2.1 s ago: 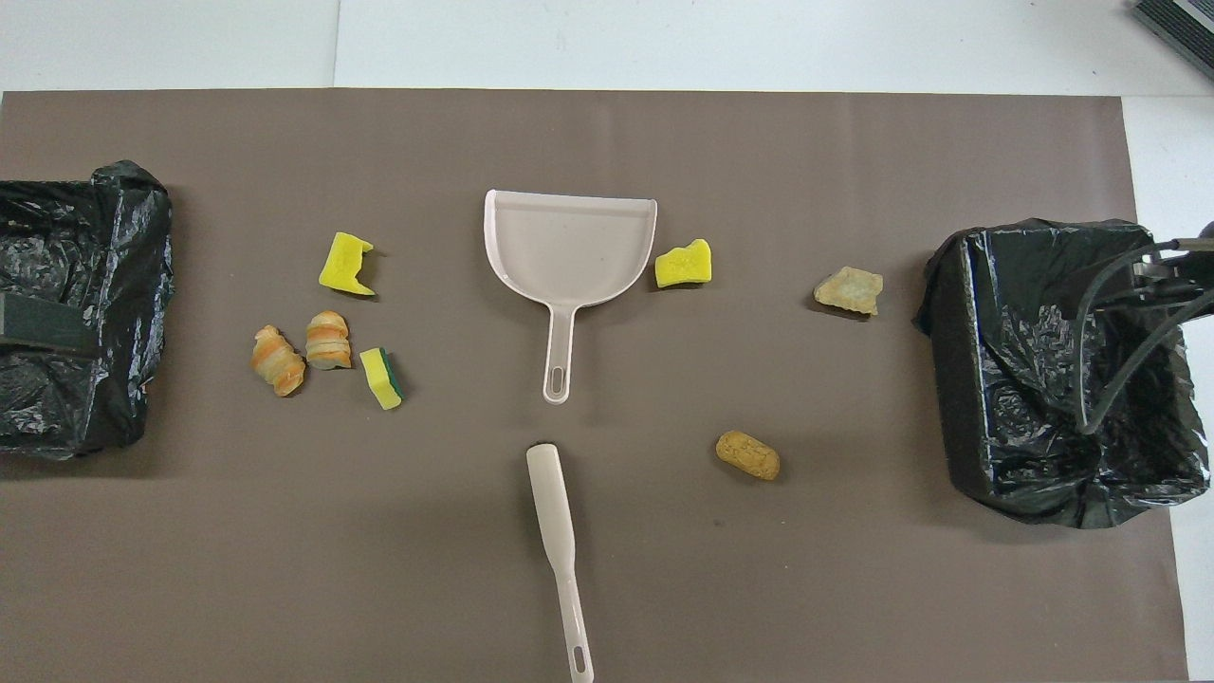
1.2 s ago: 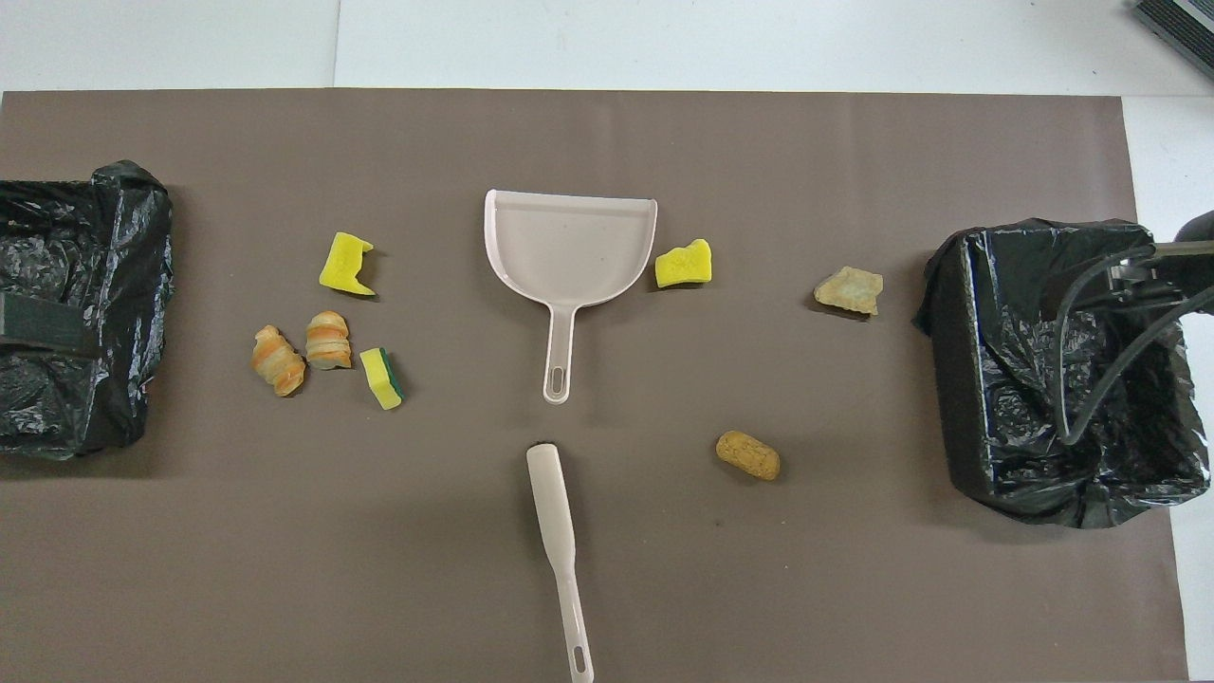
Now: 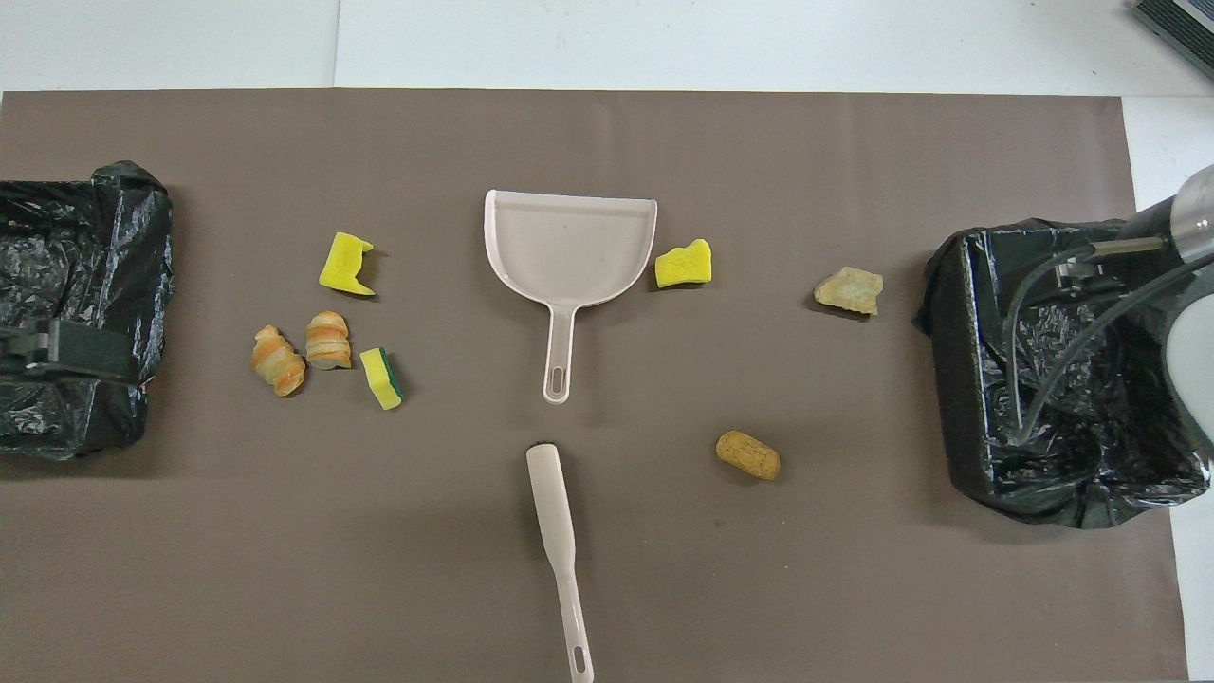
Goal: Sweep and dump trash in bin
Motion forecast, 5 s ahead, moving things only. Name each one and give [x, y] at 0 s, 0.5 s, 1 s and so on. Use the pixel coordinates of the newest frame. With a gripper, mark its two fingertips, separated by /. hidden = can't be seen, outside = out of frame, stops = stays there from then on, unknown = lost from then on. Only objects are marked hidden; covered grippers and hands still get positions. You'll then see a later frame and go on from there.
beige hand brush: [560, 550] [560, 550] [560, 550] [560, 550] [556, 551] [553, 552] [531, 542] [411, 479] [292, 416] [184, 358] [182, 350]
robot's left gripper: [323, 466]/[218, 474] [500, 530]/[412, 544] [590, 584]/[514, 599] [605, 590]/[531, 603] [597, 590]/[532, 602] [567, 600]/[548, 602] [542, 565]/[521, 566] [400, 491]/[376, 492] [207, 427]/[184, 427] [185, 406]/[164, 408] [185, 404]/[165, 406]
robot's right gripper: [973, 272]/[886, 285] [845, 258]/[766, 267] [783, 254]/[710, 259] [782, 254]/[708, 260] [780, 256]/[707, 262] [780, 257]/[707, 263] [779, 256]/[706, 262] [742, 265]/[668, 265] [639, 310]/[569, 301] [584, 339]/[517, 330] [585, 342]/[541, 337]

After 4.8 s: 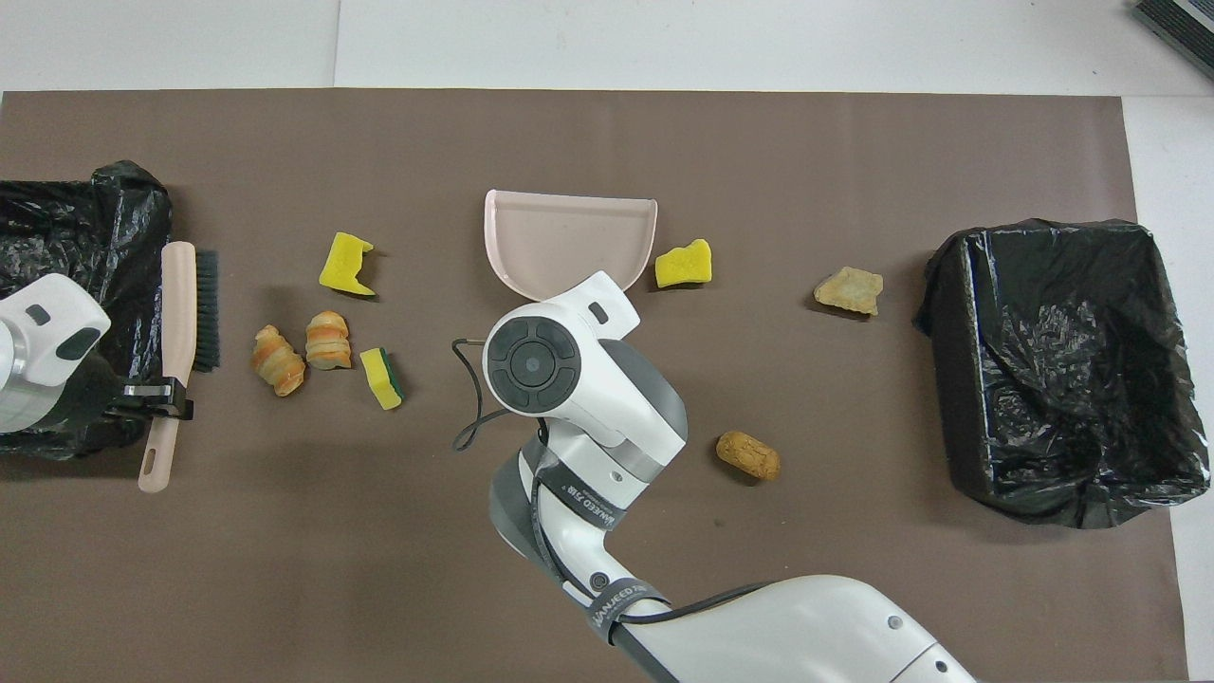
pale pink dustpan: [569, 258] [574, 258] [571, 256] [553, 256] [549, 288] [553, 334] [556, 359] stops
beige hand brush: [180, 351] [187, 347] [197, 347] [229, 356] [270, 363] [324, 381] [394, 408] [464, 427] [410, 393] [285, 309] [290, 288]
notched yellow sponge piece: [345, 266] [345, 266] [345, 266] [345, 266] [348, 266] [364, 266] [373, 268] stops
yellow and green sponge piece: [381, 378] [381, 378] [381, 378] [381, 378] [386, 377] [415, 374] [454, 375] [517, 391] [550, 401] stops
pointed croissant piece: [277, 360] [277, 360] [277, 360] [283, 362] [314, 370] [367, 381] [434, 402] hidden [450, 410] [442, 400] [442, 400]
striped croissant piece: [328, 341] [328, 341] [328, 341] [330, 341] [343, 340] [379, 332] [433, 326] [490, 318] [506, 313] stops
robot's left gripper: [185, 404]/[164, 406] [193, 398]/[173, 400] [208, 396]/[188, 398] [232, 398]/[212, 401] [287, 407]/[268, 410] [337, 423]/[317, 424] [407, 451]/[388, 452] [476, 477]/[456, 477] [457, 473]/[437, 470] [291, 357]/[270, 359] [293, 338]/[274, 336]
robot's right gripper: [586, 340]/[537, 333] [577, 339]/[552, 336] [574, 338]/[551, 337] [589, 329]/[567, 336] [635, 343]/[619, 361] [654, 364]/[646, 386] stops

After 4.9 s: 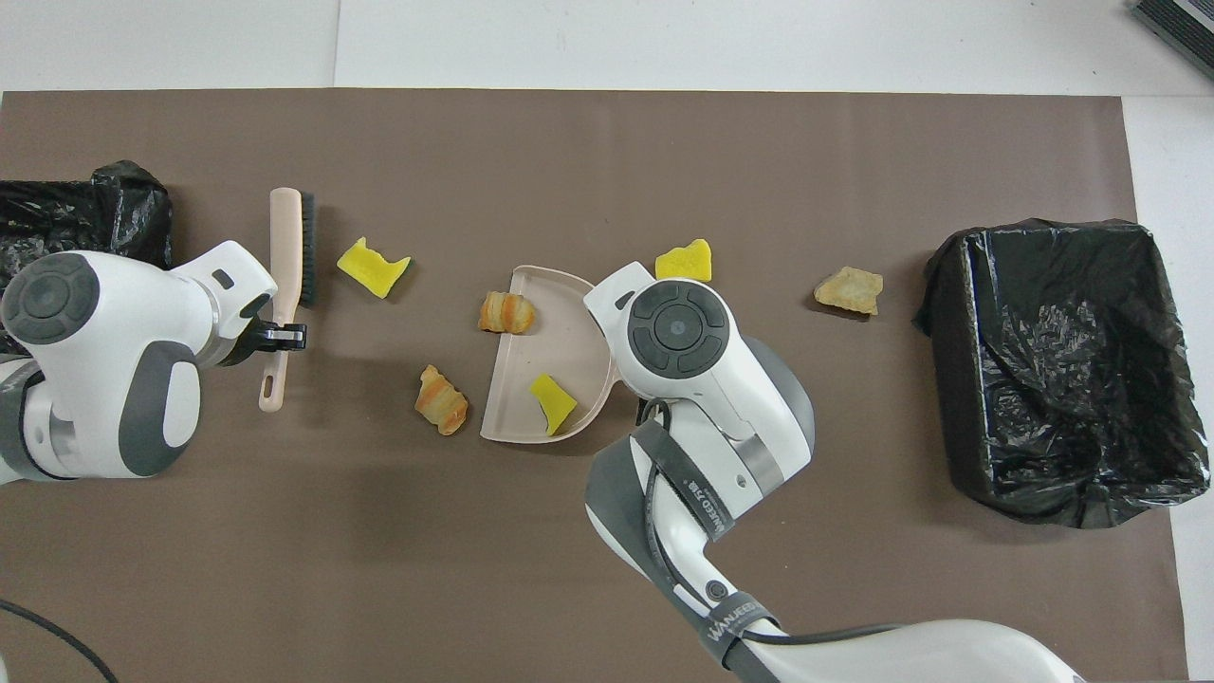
pale pink dustpan: [558, 357] [558, 357] [561, 362] [567, 368] [578, 375] [574, 384] [570, 398] stops
beige hand brush: [286, 286] [309, 297] [388, 350] [427, 392] [355, 413] [382, 465] [436, 475] [445, 474] [444, 490] [488, 479] [514, 469]
notched yellow sponge piece: [374, 269] [374, 269] [453, 308] [520, 343] [524, 352] [518, 362] [513, 378] [514, 385] [514, 383] [518, 372] [527, 360]
yellow and green sponge piece: [552, 402] [552, 402] [553, 407] [559, 414] [572, 422] [568, 429] [567, 441] stops
pointed croissant piece: [442, 400] [442, 400] [447, 418] [452, 432] [455, 431] [457, 430] [465, 432] [479, 438] [481, 435] [509, 415] [528, 401]
striped croissant piece: [506, 313] [506, 313] [541, 323] [572, 333] [579, 339] [572, 346] [565, 356] [565, 360] [565, 360] [567, 359] [576, 358]
robot's left gripper: [293, 335]/[274, 335] [334, 362]/[315, 357] [415, 411]/[397, 405] [447, 436]/[427, 434] [349, 461]/[327, 466] [410, 510]/[390, 518] [483, 531]/[463, 535] [460, 515]/[440, 520] [466, 527]/[447, 534] [524, 518]/[506, 525] [542, 507]/[523, 512]
robot's right gripper: [656, 358]/[653, 381] [654, 359]/[651, 382] [655, 361]/[651, 384] [670, 369]/[668, 392] [677, 369]/[676, 392] [667, 377]/[666, 399] stops

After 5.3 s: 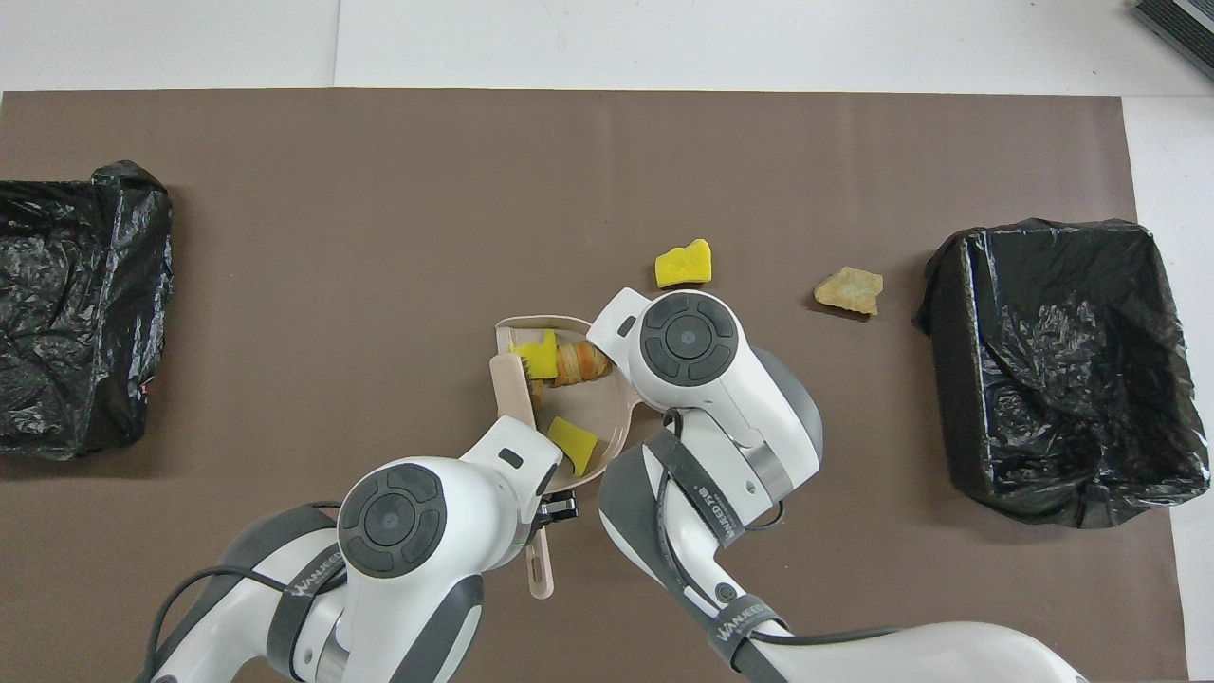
pale pink dustpan: [573, 402] [573, 402] [596, 368] [695, 303] [845, 279] [961, 292] [1059, 316] [1151, 344] [1202, 373] [1209, 369] [1210, 356]
beige hand brush: [522, 465] [504, 465] [468, 457] [355, 411] [414, 440] [480, 470] [535, 494] [578, 516] stops
notched yellow sponge piece: [533, 359] [533, 359] [550, 320] [647, 253] [787, 228] [897, 242] [992, 267] [1061, 297] [1053, 327] stops
yellow and green sponge piece: [573, 444] [573, 444] [596, 410] [697, 351] [844, 330] [961, 342] [1064, 364] [1150, 391] [1182, 416] [1185, 408] [1127, 391]
pointed croissant piece: [533, 397] [529, 400] [543, 375] [636, 312] [778, 292] [890, 306] [986, 330] [1041, 352] [990, 364] stops
striped croissant piece: [580, 360] [580, 360] [604, 326] [702, 264] [847, 237] [961, 247] [1061, 269] [1130, 297] [1083, 326] [1015, 328] [1018, 333]
robot's left gripper: [544, 509]/[524, 513] [516, 506]/[496, 510] [485, 498]/[465, 503] [370, 458]/[350, 462] [408, 475]/[387, 478] [557, 538]/[536, 543] [595, 559]/[575, 563] stops
robot's right gripper: [667, 373]/[670, 395] [677, 367]/[679, 389] [698, 336]/[701, 360] [800, 279]/[802, 304] [961, 241]/[965, 267] [1150, 260]/[1155, 287] outside outside outside outside outside

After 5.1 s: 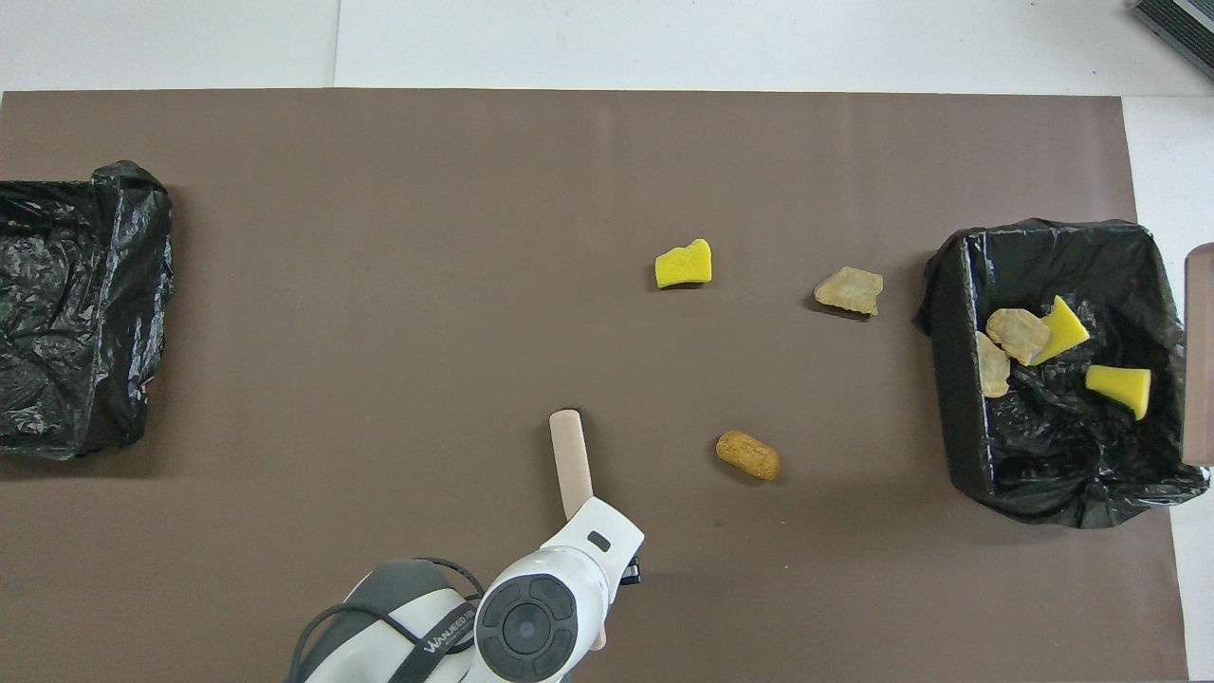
pale pink dustpan: [1210, 355] [1188, 346] [1076, 300] [918, 237] [756, 206] [637, 218] [575, 232] [567, 245] stops
robot's left gripper: [597, 560]/[578, 563] [608, 559]/[566, 564] [602, 530]/[530, 537] [466, 427]/[389, 439] [294, 365]/[209, 379] [161, 311]/[56, 323] [123, 292]/[7, 296] [130, 288]/[17, 296] [131, 289]/[18, 297] [130, 289]/[18, 297] [163, 276]/[55, 283]
robot's right gripper: outside outside outside [1040, 312]/[1017, 333] [818, 295]/[794, 307] [665, 310]/[640, 316] [581, 321]/[558, 322] [594, 313]/[542, 316] [612, 365]/[536, 368] [621, 506]/[545, 511] [627, 571]/[569, 575]

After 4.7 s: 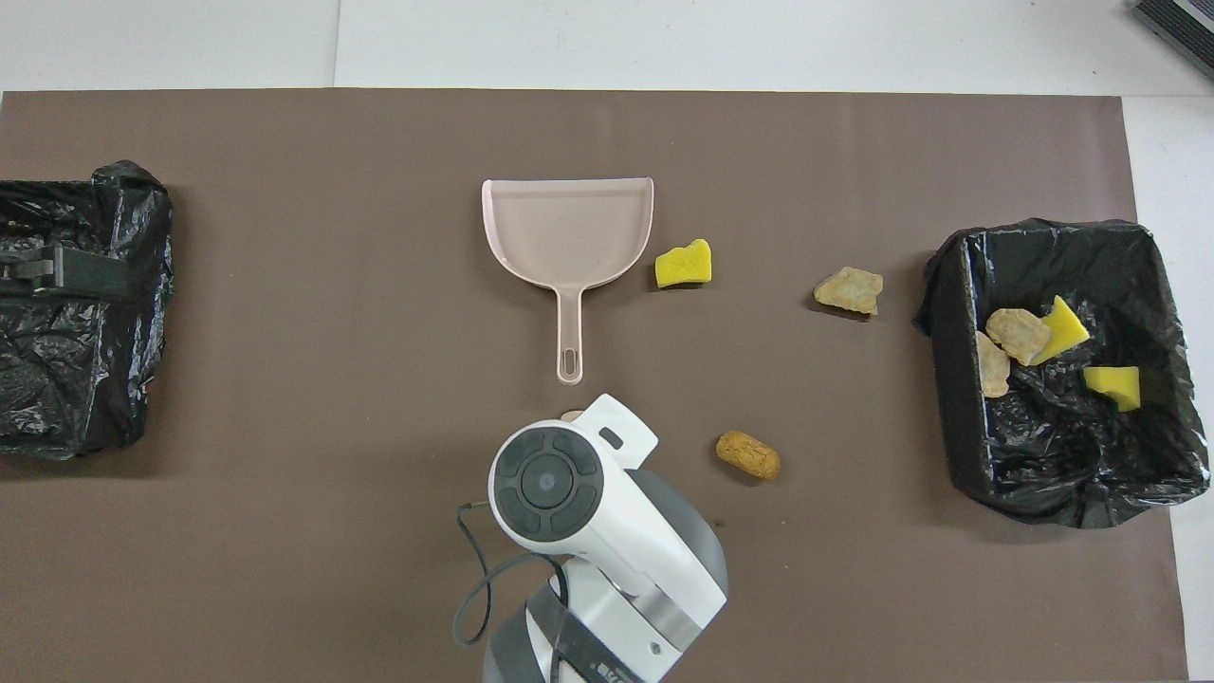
pale pink dustpan: [567, 245] [567, 245] [567, 245] [567, 245] [567, 245] [567, 245] [567, 245] [567, 245] [570, 244] [523, 269] [462, 320]
beige hand brush: [584, 520] [584, 520] [584, 520] [588, 517] [647, 481] [791, 392] [882, 339] [905, 325] [842, 356] [821, 356] [819, 341]
pale flat bread chunk: [850, 290] [850, 290] [850, 290] [850, 290] [850, 290] [850, 290] [850, 290] [835, 295] [782, 315] [738, 331] [736, 332]
robot's left gripper: [132, 290]/[20, 298] [198, 270]/[94, 275] [255, 268]/[155, 276] [325, 276]/[231, 283] [458, 281]/[374, 286] [573, 320]/[499, 317] [606, 344]/[537, 338] [594, 343]/[542, 338] [561, 340]/[537, 335] [463, 346]/[443, 329] [317, 413]/[307, 388]
robot's right gripper: [634, 538]/[563, 542] [622, 584]/[566, 589] [615, 582]/[568, 586] [601, 578]/[582, 580] [653, 547]/[633, 547] [809, 463]/[787, 465] [952, 374]/[931, 379] [929, 376]/[910, 383] [833, 429]/[814, 436] [857, 404]/[838, 410] [829, 390]/[811, 394]

